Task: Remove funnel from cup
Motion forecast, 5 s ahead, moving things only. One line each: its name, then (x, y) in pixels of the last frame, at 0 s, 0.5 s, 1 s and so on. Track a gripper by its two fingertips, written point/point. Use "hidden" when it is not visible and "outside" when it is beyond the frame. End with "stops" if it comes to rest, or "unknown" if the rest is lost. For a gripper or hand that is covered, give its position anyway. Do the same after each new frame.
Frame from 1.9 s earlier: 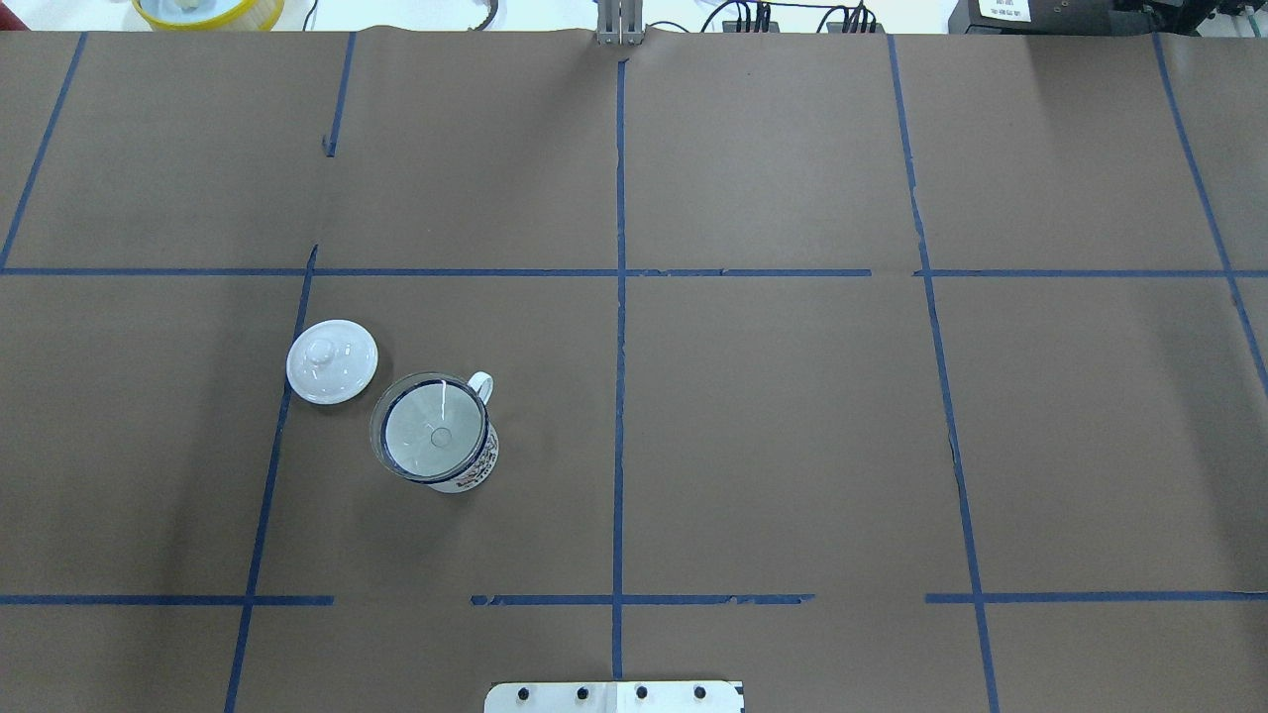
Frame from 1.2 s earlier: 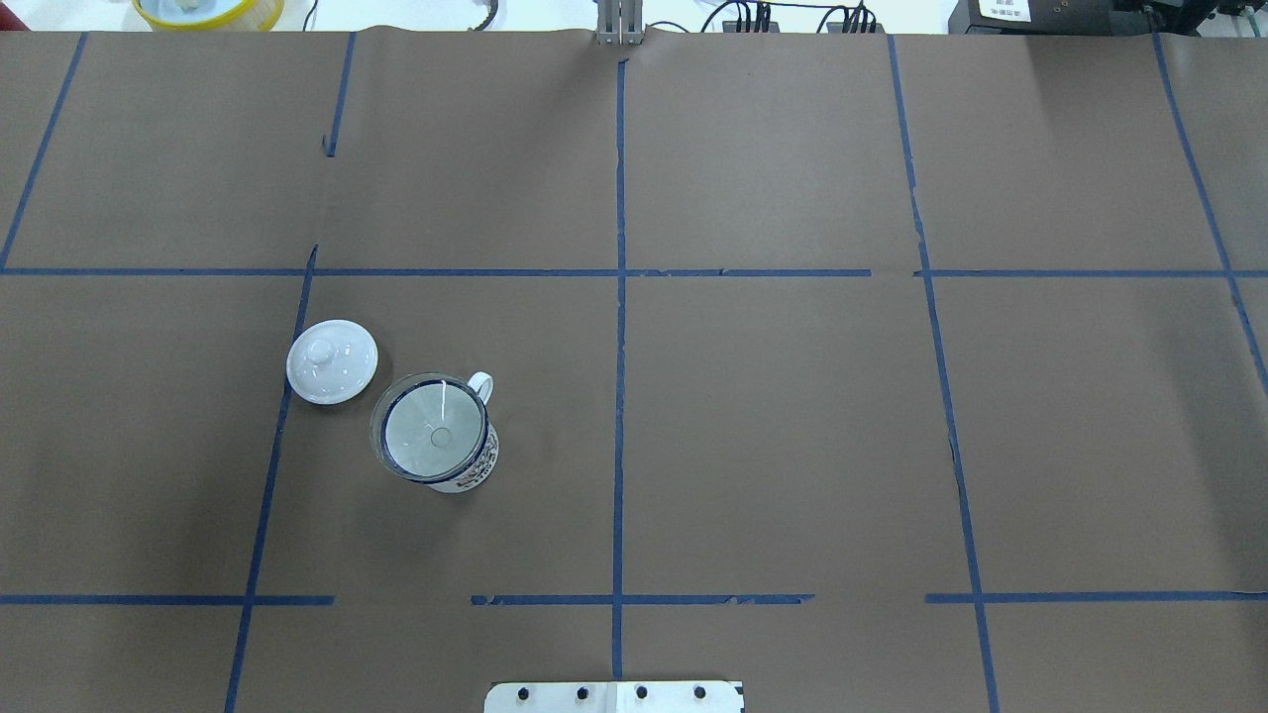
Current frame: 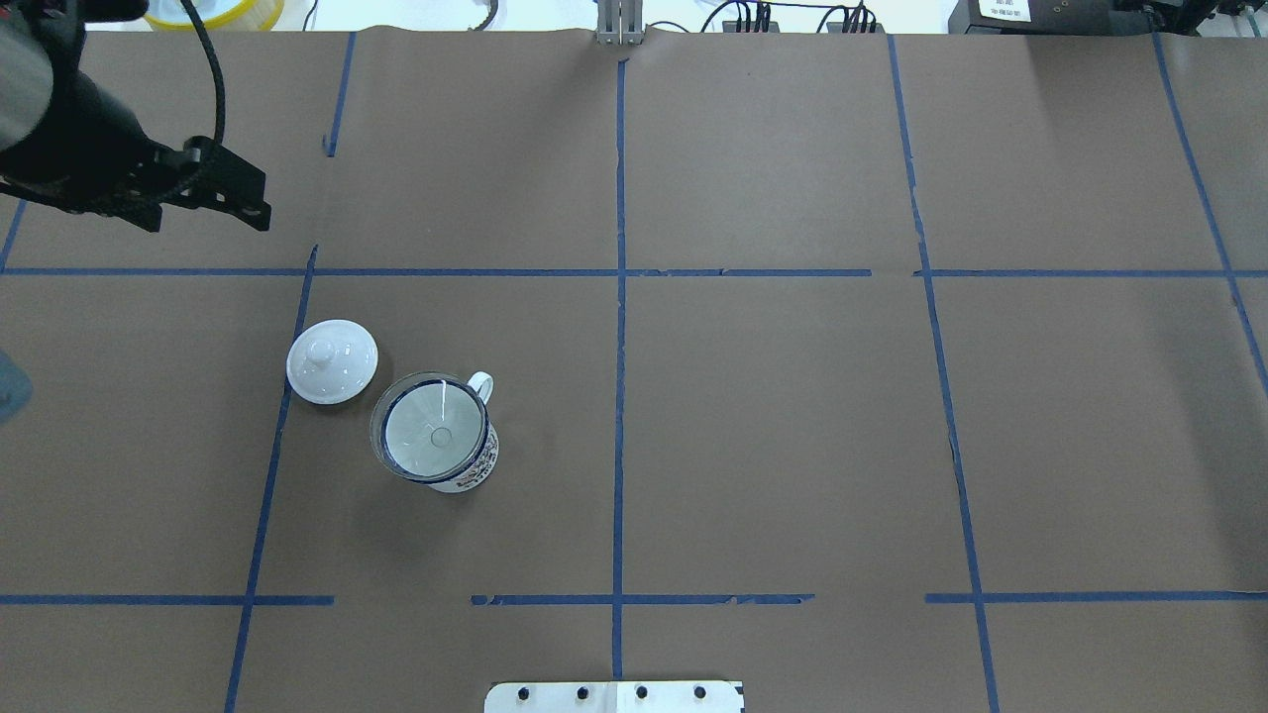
clear glass funnel: (430, 428) (430, 428) (430, 428) (430, 428) (430, 428) (426, 426) (411, 413) (397, 394) (387, 298) (376, 202) (398, 137)
robot's left gripper: (165, 223)/(265, 224) (286, 327)/(383, 323) (361, 372)/(454, 372) (412, 412)/(499, 413) (437, 413)/(508, 414) (463, 415)/(488, 415) (478, 414)/(481, 414) (453, 391)/(457, 391) (393, 279)/(397, 279) (424, 172)/(428, 171) (436, 90)/(438, 87)

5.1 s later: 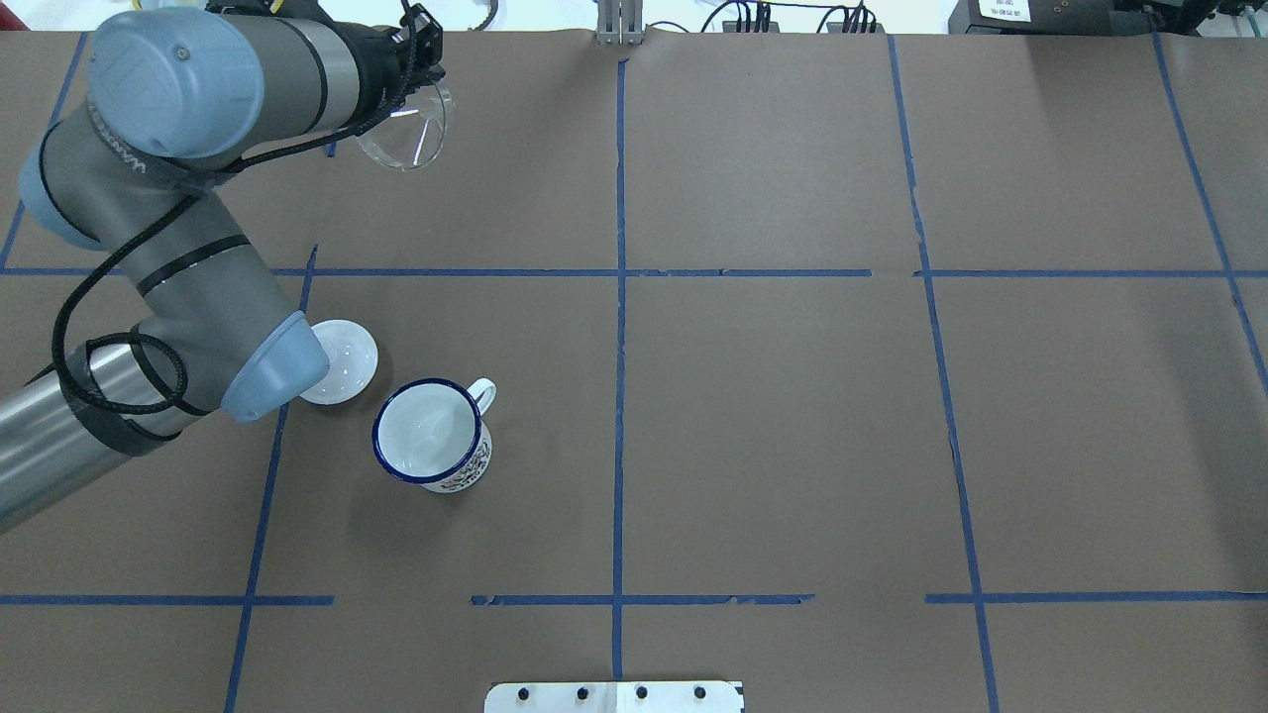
clear glass funnel: (404, 123) (409, 147) (406, 169) (406, 179) (406, 189) (408, 193) stops
robot's left gripper: (433, 76)/(435, 74) (423, 100)/(424, 97) (417, 134)/(418, 132) (412, 148)/(413, 145) (415, 151)/(416, 148) (412, 153)/(414, 147) (405, 179)/(420, 126) (407, 178)/(434, 119) (368, 212)/(411, 160) (315, 251)/(386, 220) (287, 291)/(365, 289)

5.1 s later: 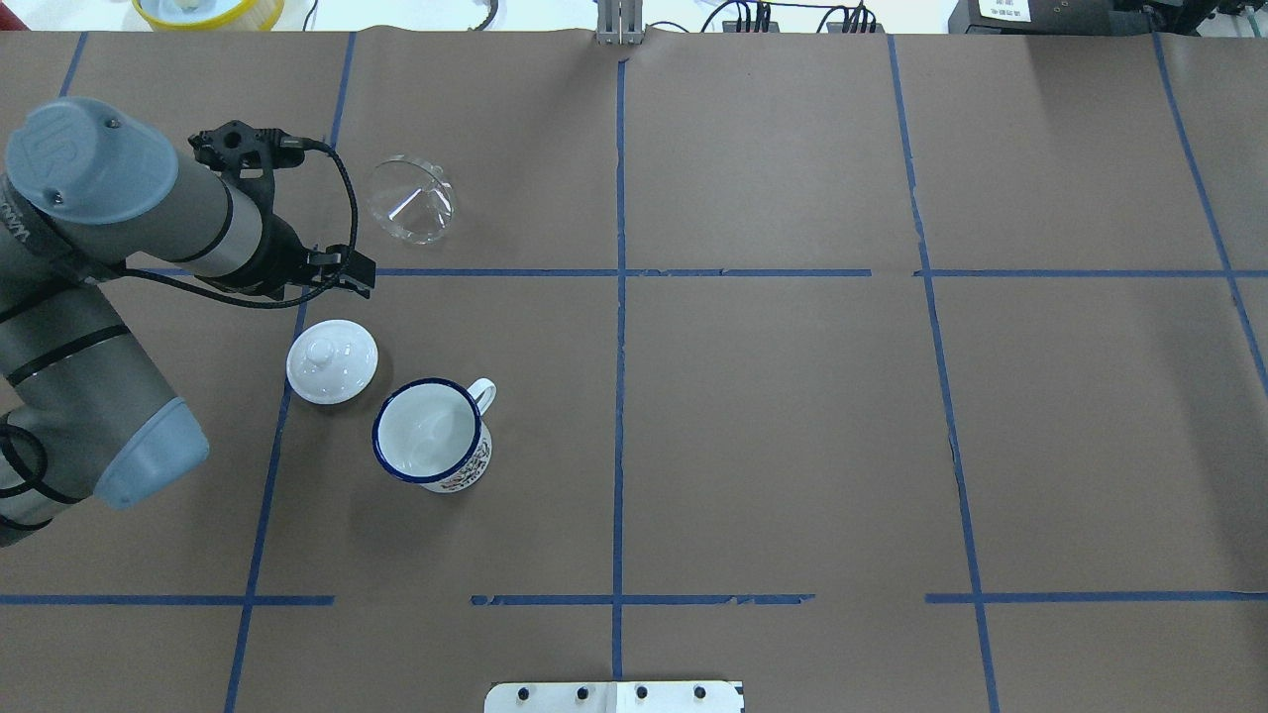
white lid with knob: (331, 362) (331, 362) (331, 362) (331, 362) (331, 362) (331, 362) (334, 362) (335, 358) (309, 343) (287, 333) (343, 372)
robot's left gripper: (285, 300)/(362, 301) (279, 319)/(354, 322) (277, 325)/(350, 328) (291, 333)/(345, 334) (299, 348)/(350, 349) (302, 353)/(348, 354) (309, 353)/(344, 355) (314, 350)/(342, 351) (276, 334)/(307, 334) (270, 334)/(306, 328) (361, 406)/(396, 397)

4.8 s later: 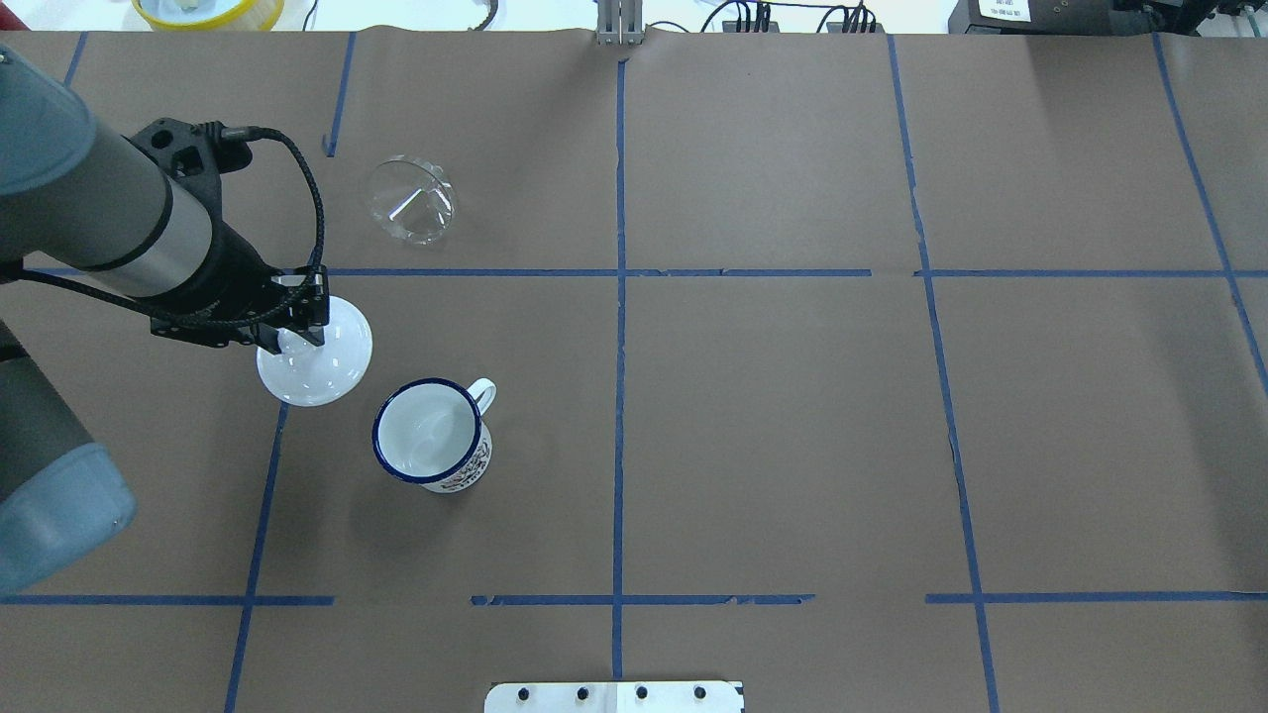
white lid with knob: (313, 351) (408, 419) (420, 426) stops
robot's left gripper: (336, 387)/(371, 377) (392, 418)/(426, 409) (395, 418)/(428, 409) (398, 415)/(431, 407) (397, 415)/(430, 407) (397, 415)/(429, 407) (380, 417)/(450, 399) (377, 415)/(464, 393) (403, 398)/(488, 377) (424, 386)/(506, 366) (426, 384)/(506, 365)

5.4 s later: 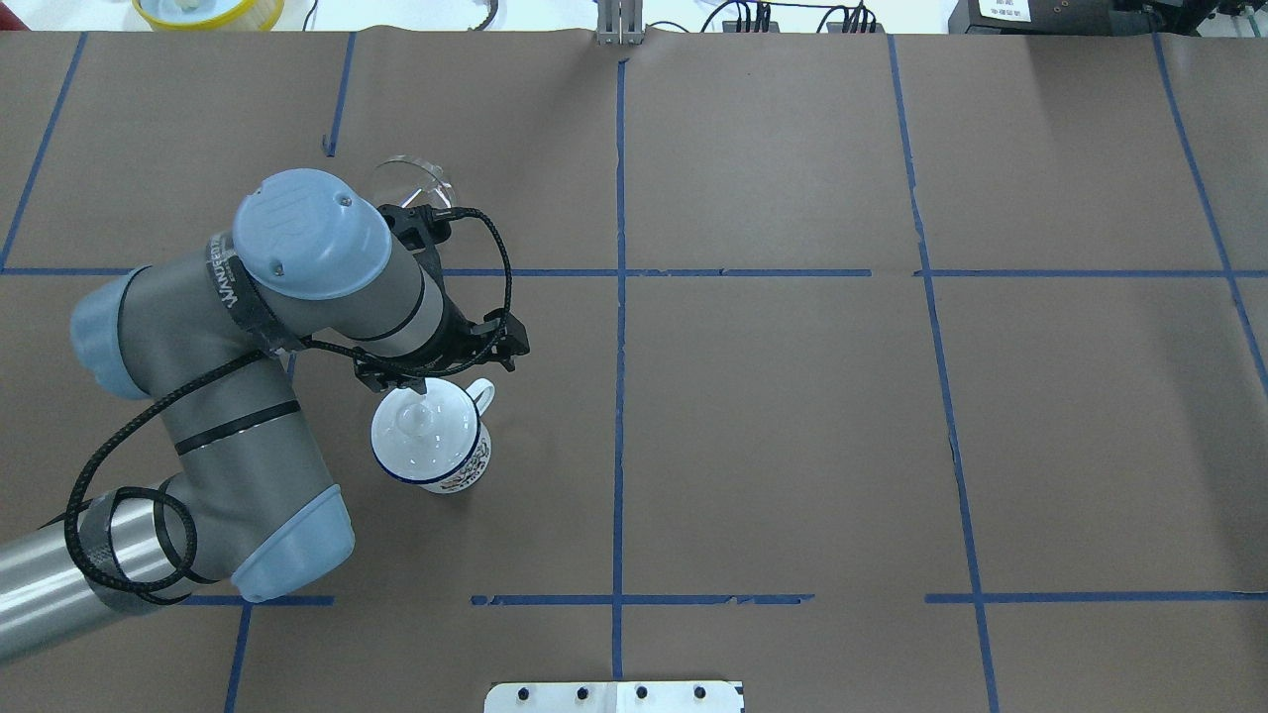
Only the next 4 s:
robot's left gripper: (427, 384)/(507, 364) (422, 368)/(503, 347) (351, 259)/(436, 249) (181, 152)/(269, 163) outside/(8, 109) outside outside outside outside

